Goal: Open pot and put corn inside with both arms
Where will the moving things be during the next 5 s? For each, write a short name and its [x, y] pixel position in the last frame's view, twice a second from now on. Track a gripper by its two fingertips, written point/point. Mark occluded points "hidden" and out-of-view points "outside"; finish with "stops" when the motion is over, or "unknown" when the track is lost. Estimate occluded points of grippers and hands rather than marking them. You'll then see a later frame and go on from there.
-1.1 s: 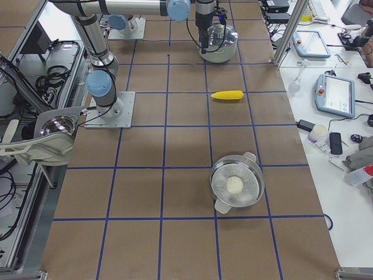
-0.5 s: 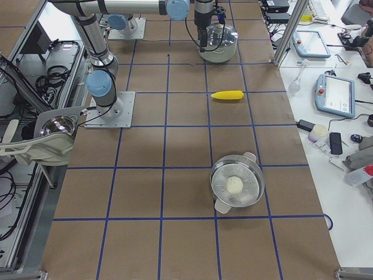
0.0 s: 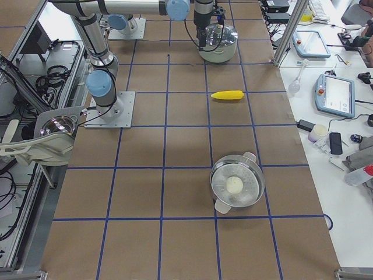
yellow corn cob: [227, 95] [227, 95] [227, 95] [227, 95] [227, 95] [227, 95] [227, 95] [227, 95] [227, 95] [228, 95] [231, 84]
glass pot lid: [219, 34] [219, 34] [219, 34] [219, 34] [219, 34] [219, 34] [219, 34] [219, 34] [219, 34] [219, 34] [220, 26]
right gripper: [201, 51]/[202, 46] [201, 51]/[202, 46] [201, 51]/[203, 47] [204, 54]/[205, 49] [212, 63]/[213, 58] [220, 72]/[221, 66] [229, 87]/[229, 82] [232, 95]/[232, 89] [233, 97]/[233, 91] [234, 99]/[233, 92] [237, 87]/[236, 81]
left gripper: outside outside outside outside outside outside [222, 21]/[222, 16] [222, 24]/[222, 19] [222, 28]/[222, 23] [222, 31]/[222, 26] [224, 23]/[224, 19]

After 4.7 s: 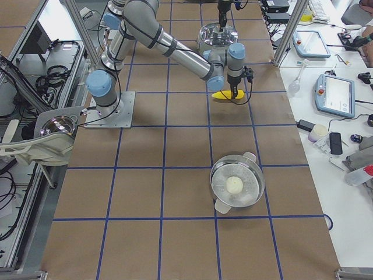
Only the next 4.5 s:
yellow corn cob: [228, 94] [232, 79] [236, 63] [230, 51] [224, 38] [219, 34] [219, 42] stops
glass pot lid: [219, 33] [221, 23] [223, 13] [217, 15] [212, 16] [208, 18] [206, 19] [206, 19] [208, 19] [212, 19]
right gripper: [234, 98]/[234, 92] [238, 82]/[237, 76] [241, 67]/[240, 61] [234, 54]/[234, 48] [228, 42]/[228, 36] [224, 33]/[224, 28] [226, 33]/[226, 27] [229, 36]/[228, 31] [222, 44]/[223, 39] [209, 49]/[210, 44]
left gripper: [222, 30]/[222, 26] [224, 19]/[224, 15] [226, 9]/[226, 5] [220, 11]/[220, 7] [214, 13]/[214, 9] [210, 15]/[210, 11] [208, 16]/[208, 12] [208, 16]/[208, 12] [210, 16]/[210, 12] [214, 16]/[214, 12]

